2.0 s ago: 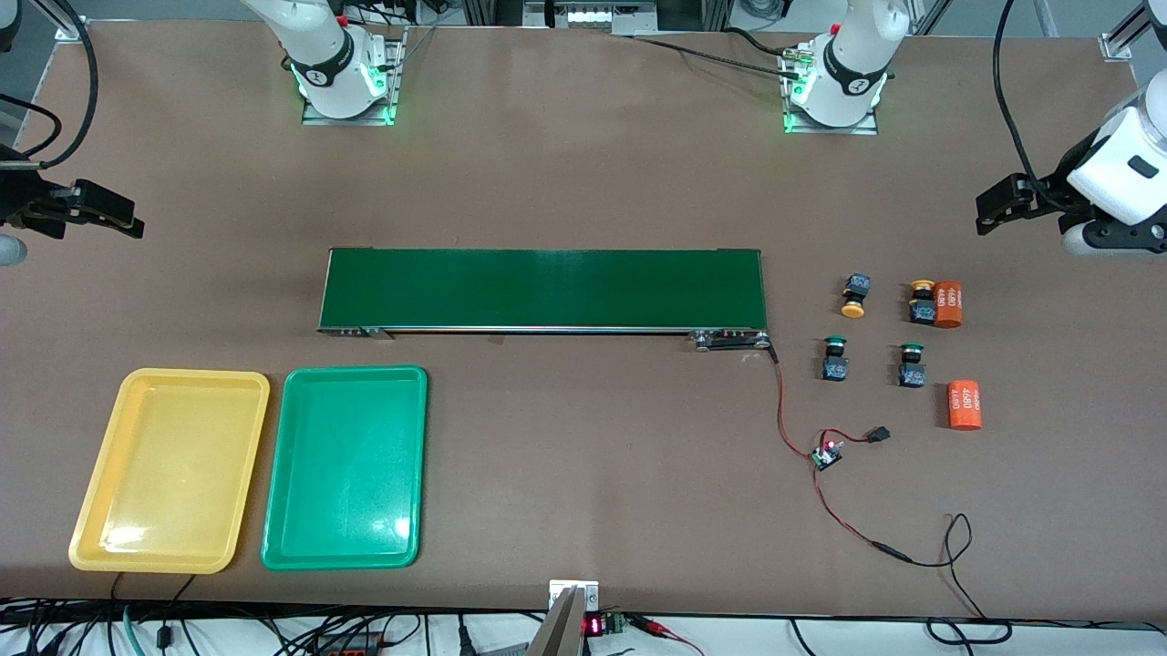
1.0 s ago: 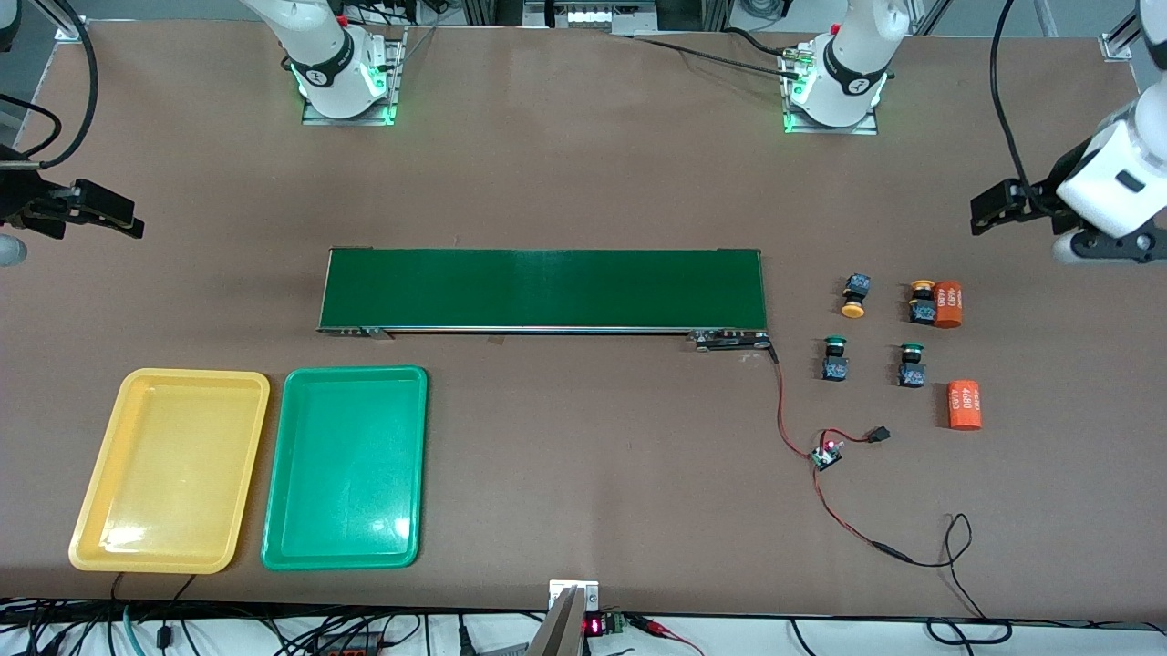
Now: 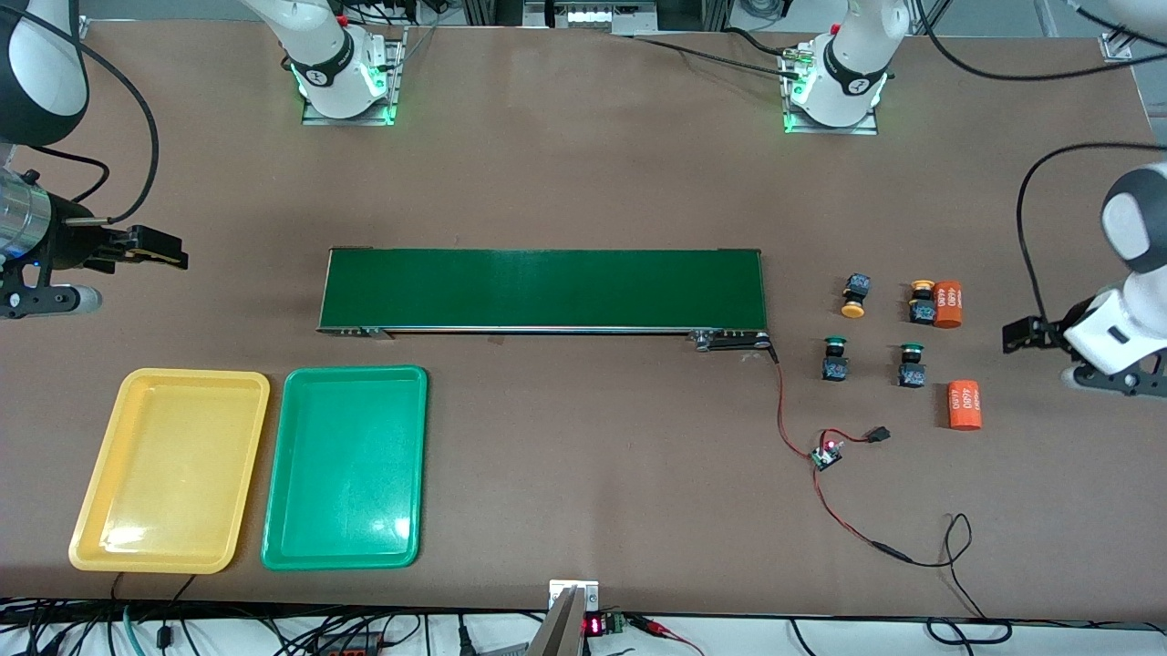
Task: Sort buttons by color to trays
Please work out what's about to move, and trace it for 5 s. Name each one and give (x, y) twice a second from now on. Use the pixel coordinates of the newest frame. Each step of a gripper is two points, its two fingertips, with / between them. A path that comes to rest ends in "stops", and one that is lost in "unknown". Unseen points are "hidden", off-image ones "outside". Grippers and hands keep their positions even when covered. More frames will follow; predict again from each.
orange cylinder: (965, 405) (965, 405) (965, 405) (968, 406) (971, 400) (867, 354) (774, 312) (706, 282) (702, 280) (697, 277) (686, 277)
robot's left gripper: (1005, 351)/(1068, 358) (977, 400)/(1034, 409) (947, 399)/(997, 409) (949, 397)/(979, 403) (956, 392)/(984, 399) (863, 329)/(887, 345) (760, 287)/(770, 314) (708, 270)/(709, 297) (716, 271)/(715, 296) (716, 261)/(713, 307) (787, 272)/(801, 325)

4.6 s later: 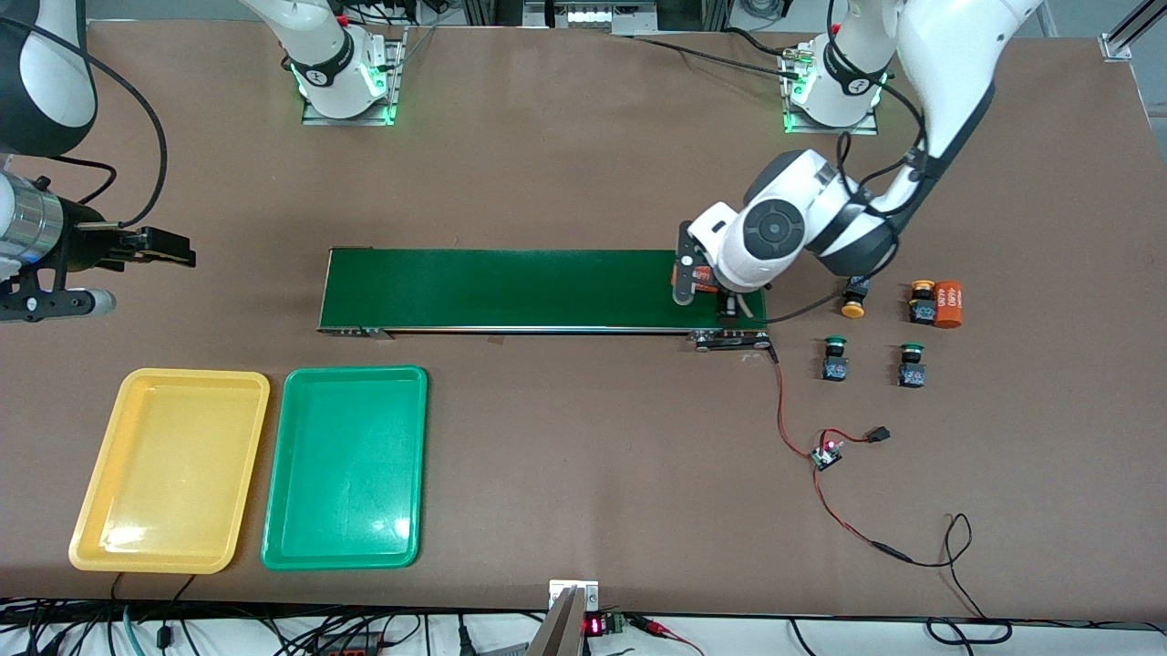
orange cylinder: (697, 277) (685, 277) (673, 277) (661, 277) (651, 277) (638, 277) (628, 277) (617, 277) (608, 277) (596, 277) (584, 277)
orange cylinder: (948, 302) (948, 302) (948, 302) (948, 302) (948, 302) (948, 302) (950, 303) (952, 304) (954, 304) (968, 312) (902, 308)
robot's left gripper: (721, 261)/(718, 309) (797, 273)/(814, 326) (883, 298)/(936, 334) (960, 305)/(1026, 313) (962, 298)/(1016, 308) (937, 299)/(984, 307) (940, 299)/(983, 307) (936, 300)/(969, 306) (940, 301)/(964, 306) (955, 307)/(979, 312) (906, 297)/(929, 310)
robot's right gripper: (125, 264)/(190, 260) (125, 264)/(190, 260) (125, 264)/(191, 260) (125, 264)/(190, 260) (124, 265)/(188, 262) (108, 257)/(172, 256) (155, 262)/(218, 255) (180, 261)/(242, 253) (165, 262)/(228, 255) (146, 262)/(210, 257) (134, 268)/(199, 264)

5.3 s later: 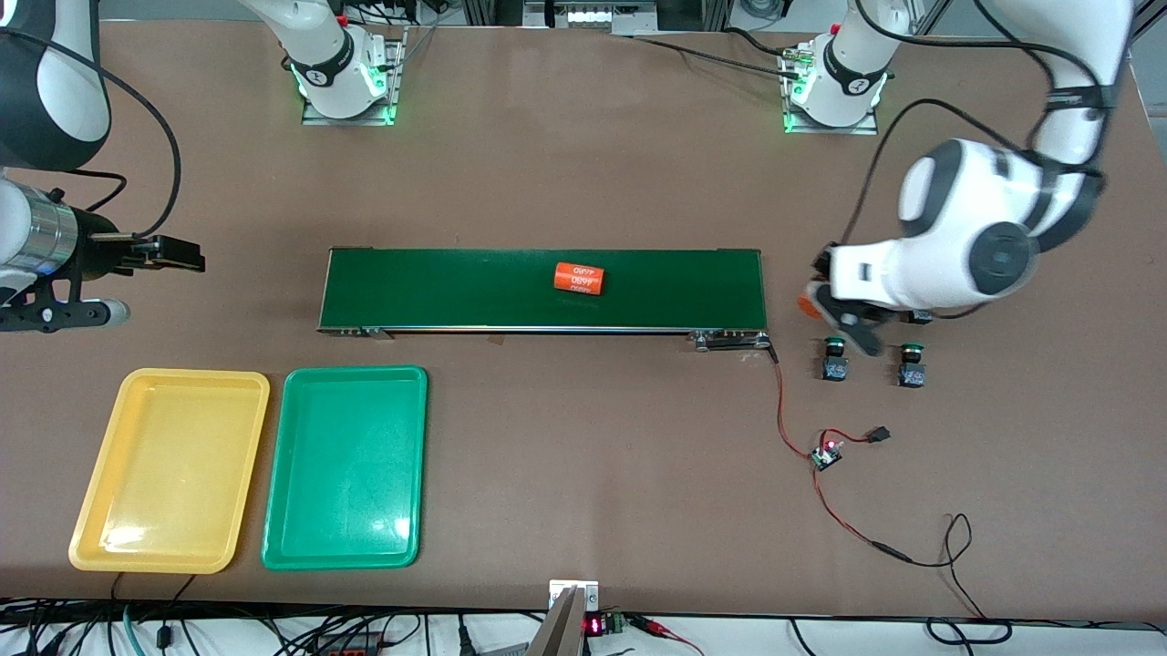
orange cylinder: (578, 277) (568, 278) (558, 279) (548, 278) (537, 277) (527, 277) (517, 277) (504, 277) (495, 277) (485, 277) (474, 277)
orange cylinder: (819, 299) (758, 292) (698, 285) (686, 283) (676, 283) (666, 282) (655, 282) (644, 282) (634, 282) (623, 282) (612, 282)
green push button: (833, 357) (833, 357) (833, 357) (833, 357) (833, 357) (833, 357) (833, 357) (834, 357) (838, 352) (794, 309) (754, 297)
robot's left gripper: (819, 279)/(838, 299) (717, 271)/(726, 296) (700, 266)/(707, 295) (723, 249)/(742, 297) (806, 287)/(852, 316) (818, 337)/(869, 342) (805, 371)/(853, 378) (808, 367)/(844, 375) (822, 366)/(843, 370) (774, 323)/(796, 325) (703, 295)/(724, 296)

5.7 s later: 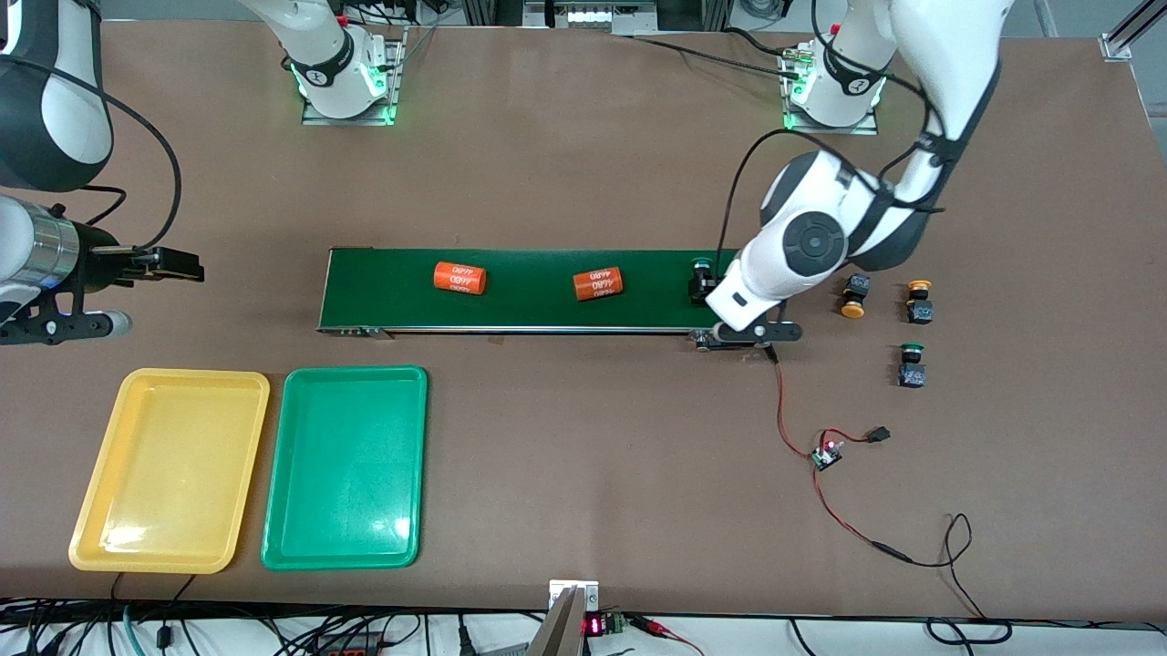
orange cylinder: (459, 277) (449, 277) (438, 277) (428, 277) (416, 277) (407, 277) (395, 277) (385, 277) (375, 277) (365, 276) (355, 275)
orange cylinder: (598, 282) (587, 282) (576, 282) (565, 282) (554, 282) (543, 282) (532, 282) (523, 282) (512, 282) (502, 282) (491, 283)
green push button: (702, 281) (691, 281) (681, 281) (670, 281) (658, 281) (649, 281) (637, 281) (627, 281) (618, 281) (609, 281) (598, 281)
green push button: (912, 364) hidden hidden (912, 364) (911, 364) (904, 357) (819, 316) (729, 288) (706, 288) (699, 288) (690, 288)
robot's left gripper: (703, 293)/(752, 293) (827, 330)/(881, 327) (892, 381)/(946, 391) (895, 381)/(945, 390) (889, 370)/(927, 377) (889, 365)/(910, 369) (800, 326)/(823, 332) (707, 299)/(728, 302) (696, 298)/(732, 300) (721, 301)/(774, 302) (829, 317)/(884, 318)
robot's right gripper: (134, 279)/(198, 275) (132, 279)/(196, 275) (131, 279)/(195, 275) (133, 278)/(196, 273) (133, 279)/(196, 273) (169, 269)/(232, 262) (276, 230)/(333, 231) (388, 221)/(440, 228) (408, 239)/(460, 243) (424, 241)/(477, 243) (487, 255)/(539, 257)

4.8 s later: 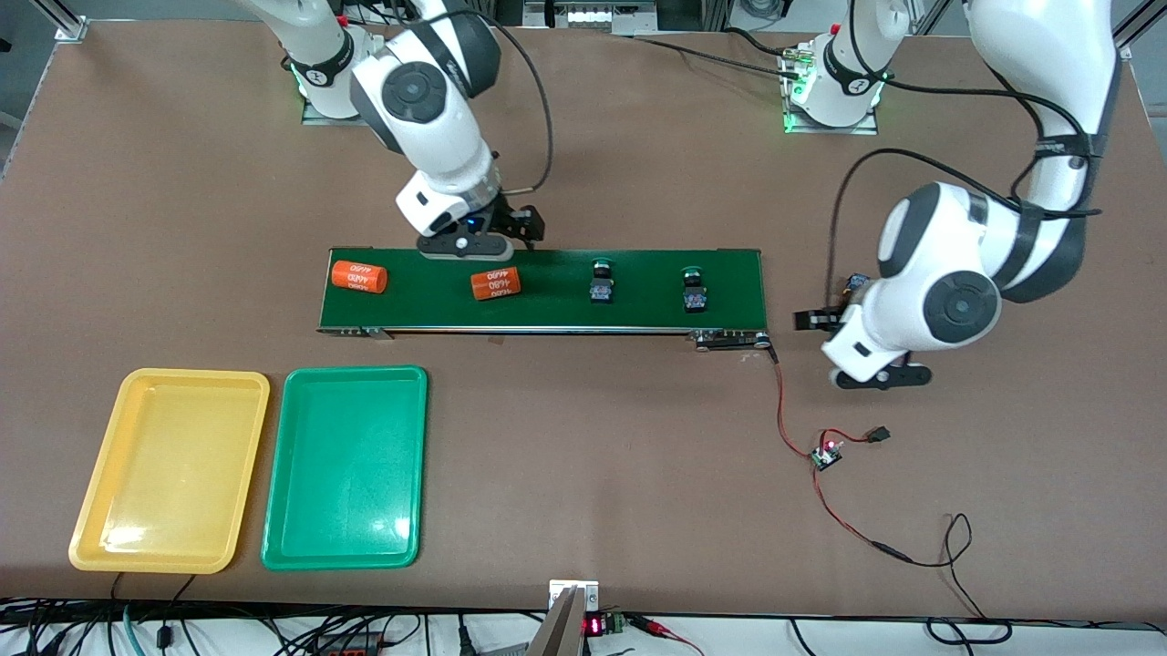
orange cylinder: (357, 275) (349, 275) (338, 275) (327, 275) (309, 271) (291, 267) (286, 266) (286, 266) hidden hidden (286, 266)
orange cylinder: (494, 282) (484, 284) (475, 284) (464, 282) (454, 282) (444, 282) (436, 282) (425, 282) (415, 282) (404, 282) (395, 282)
green push button: (602, 281) (590, 281) (580, 281) (570, 281) (563, 282) (556, 284) (475, 307) (340, 340) (299, 378) (309, 409) (308, 414)
green push button: (693, 288) (683, 288) (673, 288) (663, 288) (653, 288) (643, 288) (633, 288) (624, 288) (614, 288) (603, 288) (593, 288)
yellow push button: (855, 295) (855, 295) (855, 295) (852, 295) (833, 292) (813, 289) (765, 289) (729, 292) (718, 293) (708, 293) (698, 293)
robot's left gripper: (804, 320)/(860, 317) (853, 293)/(905, 303) (847, 276)/(894, 290) (835, 280)/(876, 292) (847, 287)/(866, 293) (828, 283)/(850, 289) (743, 267)/(764, 270) (712, 278)/(733, 281) (707, 279)/(748, 284) (786, 292)/(837, 297) (903, 312)/(958, 308)
robot's right gripper: (474, 246)/(527, 248) (504, 273)/(555, 277) (515, 274)/(565, 278) (521, 275)/(570, 279) (523, 284)/(572, 288) (535, 293)/(566, 294) (490, 318)/(512, 321) (304, 363)/(328, 364) (291, 399)/(313, 399) (297, 424)/(318, 424) (288, 428)/(329, 428)

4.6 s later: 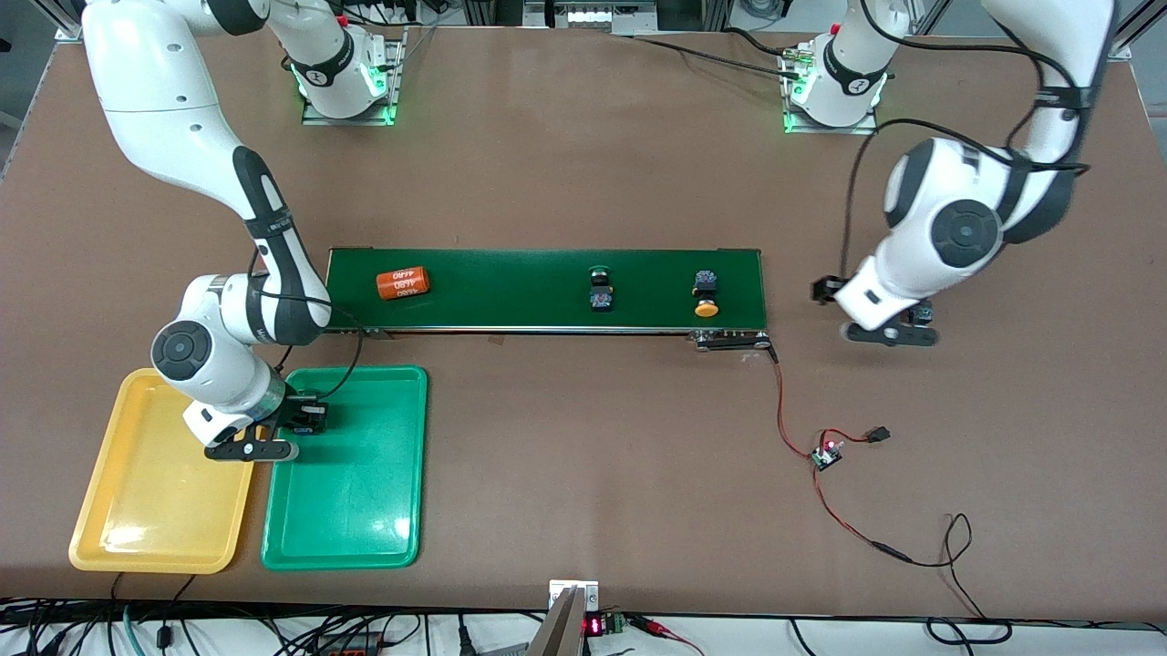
orange cylinder: (401, 282) (392, 282) (383, 282) (373, 282) (362, 282) (352, 282) (343, 282) (333, 283) (326, 284) hidden hidden
green push button: (600, 288) (591, 288) (580, 288) (571, 288) (561, 288) (551, 288) (542, 288) (534, 288) (503, 305) (414, 362) (368, 401)
yellow push button: (706, 293) (695, 293) (684, 293) (675, 293) (667, 293) (656, 293) (648, 293) (637, 293) (627, 293) (617, 293) (609, 293)
yellow push button: (919, 301) (919, 301) (919, 301) (919, 301) (919, 301) (923, 301) (919, 297) (839, 287) (758, 285) (741, 291) (729, 293)
robot's left gripper: (824, 300)/(877, 303) (915, 316)/(969, 314) (901, 320)/(948, 325) (892, 313)/(937, 321) (904, 308)/(942, 312) (910, 311)/(930, 312) (902, 306)/(924, 309) (818, 294)/(840, 296) (737, 298)/(758, 301) (716, 299)/(748, 301) (749, 297)/(802, 299)
robot's right gripper: (296, 427)/(317, 427) (286, 423)/(334, 423) (352, 344)/(402, 347) (440, 286)/(490, 289) (473, 276)/(524, 278) (488, 286)/(537, 290) (502, 280)/(550, 285) (515, 283)/(552, 287) (493, 315)/(514, 318) (373, 377)/(397, 378) (362, 422)/(385, 422)

